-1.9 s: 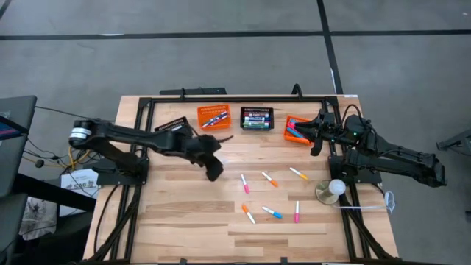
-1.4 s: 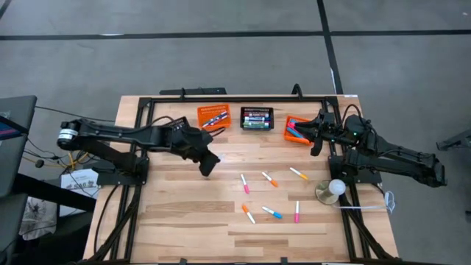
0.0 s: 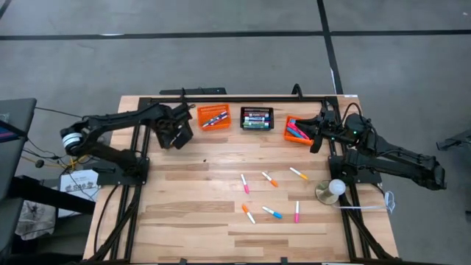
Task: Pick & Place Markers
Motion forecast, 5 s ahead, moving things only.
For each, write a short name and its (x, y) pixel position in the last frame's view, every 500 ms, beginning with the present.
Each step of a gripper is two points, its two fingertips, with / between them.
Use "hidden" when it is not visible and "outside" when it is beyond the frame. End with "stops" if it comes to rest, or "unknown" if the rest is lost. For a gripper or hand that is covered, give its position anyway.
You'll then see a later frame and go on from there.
robot's left gripper: (173, 130)/(174, 132) (178, 130)/(180, 132) (180, 131)/(182, 133) (178, 132)/(180, 134) (178, 129)/(182, 134) (181, 124)/(185, 129) (209, 140)/(212, 145) (236, 162)/(240, 163) (260, 155)/(264, 155) (250, 165)/(256, 163) (239, 184)/(245, 181)

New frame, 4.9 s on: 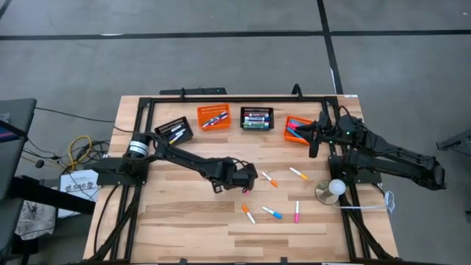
white marker with pink cap: (244, 184) (244, 184) (244, 184) (242, 184) (237, 186) (235, 187) (235, 187) (235, 187) hidden hidden hidden
robot's left gripper: (238, 181)/(245, 179) (238, 186)/(245, 183) (241, 179)/(247, 177) (237, 184)/(243, 182) (227, 185)/(233, 183) (229, 171)/(236, 170) (233, 177)/(239, 182) (235, 180)/(238, 186) (235, 181)/(237, 187) (238, 181)/(239, 188) (236, 185)/(237, 191)

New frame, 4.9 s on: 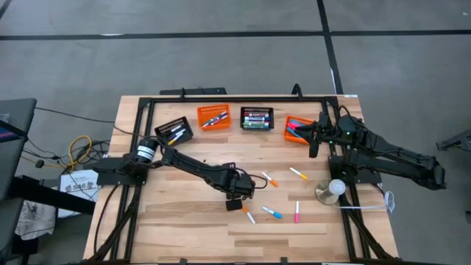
robot's left gripper: (236, 183)/(237, 190) (235, 184)/(236, 191) (236, 184)/(238, 190) (237, 185)/(238, 190) (237, 186)/(238, 188) (237, 180)/(238, 182) (236, 173)/(237, 175) (211, 158)/(213, 160) (209, 149)/(210, 149) (210, 150)/(211, 150) (199, 150)/(200, 151)

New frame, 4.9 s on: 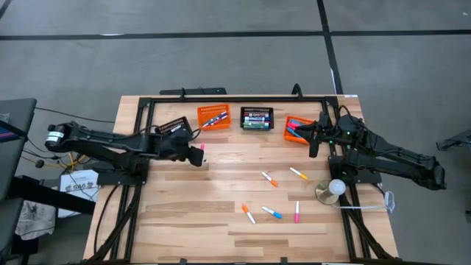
white marker with pink cap: (203, 153) (193, 145) (182, 136) (176, 131) (175, 132) (175, 132) (175, 132) hidden hidden hidden (173, 133)
robot's left gripper: (201, 152)/(202, 153) (189, 136)/(191, 138) (175, 129)/(177, 131) (174, 134)/(175, 136) (175, 131)/(177, 132) (175, 129)/(177, 133) (173, 118)/(178, 123) (186, 123)/(190, 128) (218, 151)/(222, 156) (228, 169)/(232, 171) (230, 167)/(234, 169)
robot's right gripper: (294, 131)/(295, 129) (294, 131)/(295, 129) (294, 130)/(295, 129) (294, 130)/(295, 129) (294, 130)/(295, 129) (294, 130)/(295, 129) (294, 131)/(295, 129) (294, 131)/(294, 129) (293, 137)/(293, 135) (293, 159)/(293, 157) (296, 171)/(296, 169)

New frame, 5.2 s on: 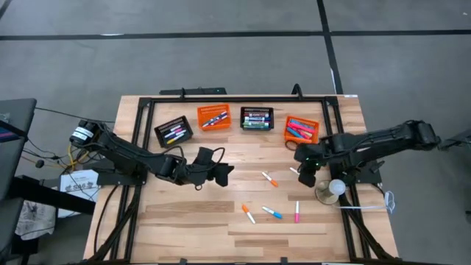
white marker with yellow cap: (299, 174) (298, 174) (298, 174) (298, 173) hidden (268, 163) (264, 159) (257, 154) (251, 151) (241, 152) (240, 151)
robot's left gripper: (230, 165)/(234, 167) (230, 163)/(235, 166) (230, 162)/(235, 165) (230, 161)/(235, 164) (231, 161)/(235, 164) (231, 160)/(235, 165) (239, 151)/(243, 156) (245, 148)/(247, 151) stops
robot's right gripper: (300, 172)/(300, 170) (302, 176)/(304, 171) (300, 178)/(305, 170) (301, 177)/(304, 172) (299, 175)/(299, 174) (278, 173)/(279, 173) (261, 163)/(261, 162) (256, 159)/(256, 159) (251, 154)/(251, 153) (241, 158)/(241, 157) (240, 154)/(240, 154)

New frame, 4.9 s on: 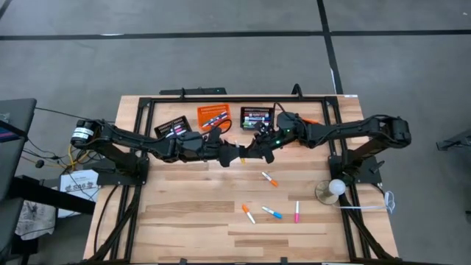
white marker with yellow cap: (240, 152) (240, 151) (241, 149) (239, 148) (238, 148) hidden hidden hidden (171, 130) stops
robot's left gripper: (246, 148)/(248, 150) (246, 147)/(248, 150) (246, 146)/(247, 146) (247, 144)/(247, 145) (235, 143)/(236, 144) (205, 139)/(207, 139) (195, 128)/(196, 129) (185, 128)/(187, 129) (178, 126)/(179, 127) (175, 129)/(176, 130) (174, 131)/(175, 132)
robot's right gripper: (240, 155)/(240, 155) (240, 153)/(240, 152) (240, 152)/(240, 152) (244, 157)/(243, 156) (249, 163)/(249, 162) (253, 150)/(253, 148) (273, 139)/(273, 137) (285, 137)/(285, 134) stops

